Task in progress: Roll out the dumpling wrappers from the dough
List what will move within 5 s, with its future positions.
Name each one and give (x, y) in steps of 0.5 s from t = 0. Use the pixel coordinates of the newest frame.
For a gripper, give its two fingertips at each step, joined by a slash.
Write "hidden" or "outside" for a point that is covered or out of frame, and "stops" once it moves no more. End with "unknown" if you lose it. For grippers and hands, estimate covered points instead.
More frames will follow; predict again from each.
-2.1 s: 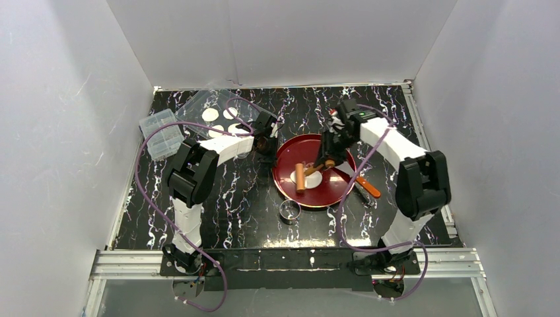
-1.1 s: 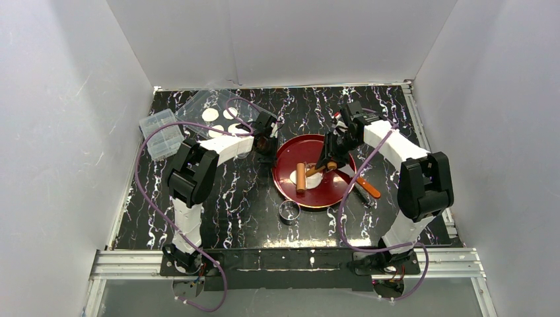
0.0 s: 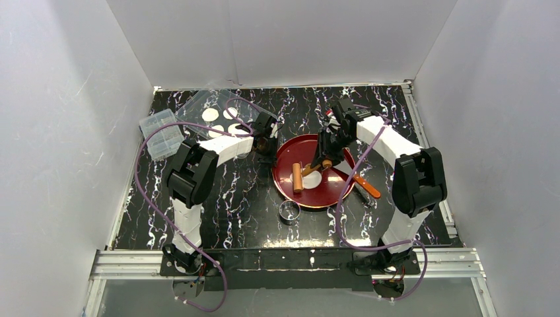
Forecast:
wooden dough roller: (309, 173) (316, 172) (307, 173) (305, 173) (303, 173) (307, 166) (314, 161) (312, 170) (306, 169) (314, 172) (304, 173)
right gripper: (314, 163)/(318, 169) (321, 162)/(325, 168) (312, 164)/(318, 171) (310, 164)/(315, 170) (309, 164)/(314, 170) (312, 158)/(317, 163) (317, 153)/(322, 158) (316, 160)/(320, 166) (308, 159)/(314, 164) (317, 161)/(323, 166) (309, 162)/(314, 168)

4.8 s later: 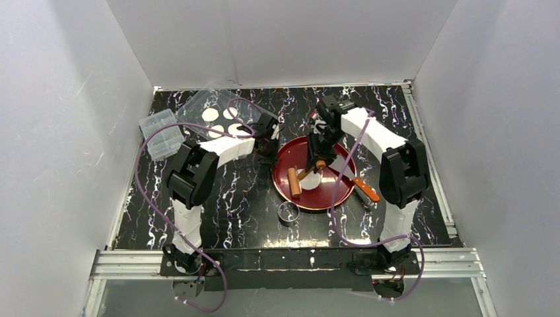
wooden dough roller: (304, 175) (304, 167) (315, 168) (322, 172) (311, 172) (308, 171) (309, 172) (310, 173) (309, 174) (306, 174) (314, 174)
right gripper: (309, 165)/(314, 170) (308, 158)/(314, 164) (319, 160)/(324, 166) (327, 165)/(331, 170) (316, 163)/(321, 169) (313, 163)/(317, 169) (314, 164)/(318, 170) (315, 165)/(319, 171) (314, 166)/(319, 172) (310, 166)/(315, 172) (319, 166)/(323, 172)

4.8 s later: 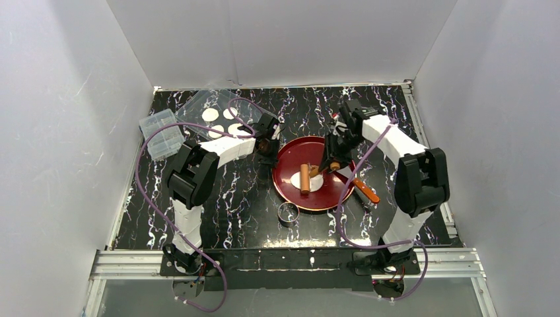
wooden dough roller: (316, 173) (309, 175) (308, 175) (314, 176) (328, 175) (315, 176) (313, 177) (316, 177) (315, 176) (326, 176) (320, 176)
right gripper: (321, 166)/(326, 172) (314, 167)/(319, 172) (314, 168)/(319, 173) (320, 169)/(324, 174) (334, 168)/(338, 174) (321, 168)/(325, 174) (319, 169)/(323, 176) (323, 170)/(327, 176) (322, 168)/(326, 175) (333, 169)/(336, 175) (327, 169)/(331, 175)

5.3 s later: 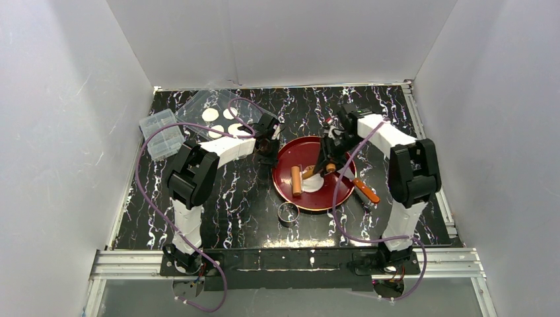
wooden dough roller: (309, 176) (323, 175) (319, 174) (303, 174) (322, 167) (329, 154) (330, 146) (330, 145) (334, 144) (337, 138) (339, 132)
round red tray: (313, 173) (313, 173) (313, 173) (313, 173) (314, 173) (314, 174) (314, 175) (314, 175) (315, 172) (318, 160) (321, 149)
flattened white dough: (308, 182) (308, 181) (308, 181) (308, 181) (309, 181) (309, 181) (309, 182) (309, 182) (309, 179) (311, 167) (313, 154)
orange-handled metal spatula: (353, 180) (353, 180) (353, 180) (353, 180) (353, 180) (353, 180) (353, 181) (353, 181) (352, 180) (353, 172) (354, 164)
right gripper: (316, 167)/(319, 173) (329, 168)/(333, 174) (326, 166)/(330, 173) (309, 166)/(314, 173) (328, 160)/(332, 167) (334, 147)/(338, 153) (335, 138)/(339, 144) (335, 138)/(340, 143) (342, 135)/(346, 141) (352, 130)/(356, 137) (363, 124)/(366, 132)

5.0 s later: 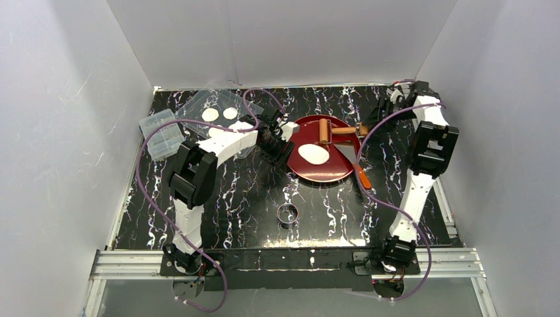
metal ring cutter: (287, 214) (287, 214) (287, 214) (287, 214) (287, 214) (287, 214) (287, 212) (298, 173) (308, 152) (310, 149) (311, 147)
left gripper: (279, 166)/(286, 162) (277, 166)/(286, 167) (266, 172)/(277, 178) (251, 185)/(263, 191) (235, 181)/(246, 189) (233, 175)/(243, 182) stops
right gripper: (363, 124)/(366, 132) (376, 113)/(381, 121) (356, 121)/(370, 127) (323, 144)/(339, 144) (291, 183)/(303, 184) (286, 204)/(296, 210) (289, 206)/(294, 210) (304, 167)/(308, 170) (315, 147)/(319, 149) (317, 145)/(321, 146) (318, 143)/(323, 145)

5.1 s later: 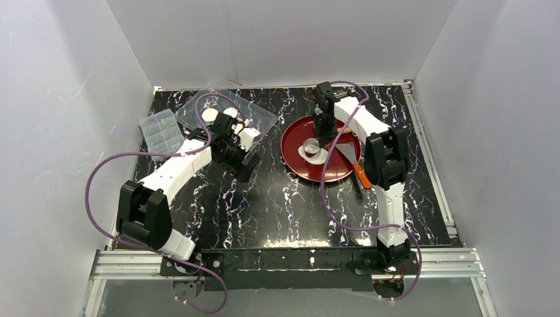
left gripper: (234, 175)/(244, 182) (244, 165)/(255, 171) (265, 144)/(277, 148) (278, 143)/(289, 146) (291, 145)/(301, 148) (298, 141)/(307, 144) (300, 145)/(308, 148) (300, 149)/(307, 151) (300, 149)/(306, 151) (297, 151)/(303, 154) (297, 151)/(303, 155)
right gripper: (318, 143)/(323, 144) (320, 147)/(324, 147) (320, 147)/(325, 148) (320, 147)/(325, 148) (320, 147)/(325, 148) (320, 147)/(325, 148) (320, 148)/(325, 149) (320, 149)/(324, 150) (319, 150)/(323, 152) (317, 153)/(322, 155) (317, 154)/(321, 156)

